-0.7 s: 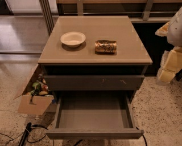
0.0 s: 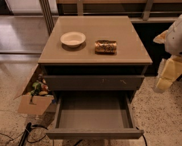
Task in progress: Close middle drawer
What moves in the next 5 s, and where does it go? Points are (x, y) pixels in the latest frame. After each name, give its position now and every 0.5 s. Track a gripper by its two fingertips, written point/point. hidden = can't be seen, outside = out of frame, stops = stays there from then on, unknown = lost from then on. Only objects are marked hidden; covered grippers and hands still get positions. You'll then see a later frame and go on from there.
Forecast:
robot gripper: (154, 40)/(157, 91) (148, 63)/(150, 96) (142, 86)/(144, 101) (139, 101)/(140, 104) (134, 105)/(135, 107) (126, 115)/(127, 118) (123, 123)/(123, 125) (123, 121)/(123, 124) (122, 122)/(122, 126) (120, 128)/(120, 132) (116, 140)/(117, 143)

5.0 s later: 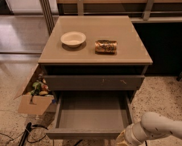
gray middle drawer: (94, 115) (94, 115) (94, 114) (94, 113) (94, 112) (94, 108) (94, 105) (94, 103) (94, 101) (94, 99) (94, 95)
robot gripper: (116, 140)/(117, 143) (116, 140)/(116, 145) (114, 138)/(115, 145) (112, 135)/(113, 145) (109, 131)/(111, 145) (109, 128)/(110, 142) (108, 125)/(108, 137) (108, 121)/(107, 137) (108, 117)/(107, 141) (106, 113)/(104, 139) (102, 108)/(100, 132)

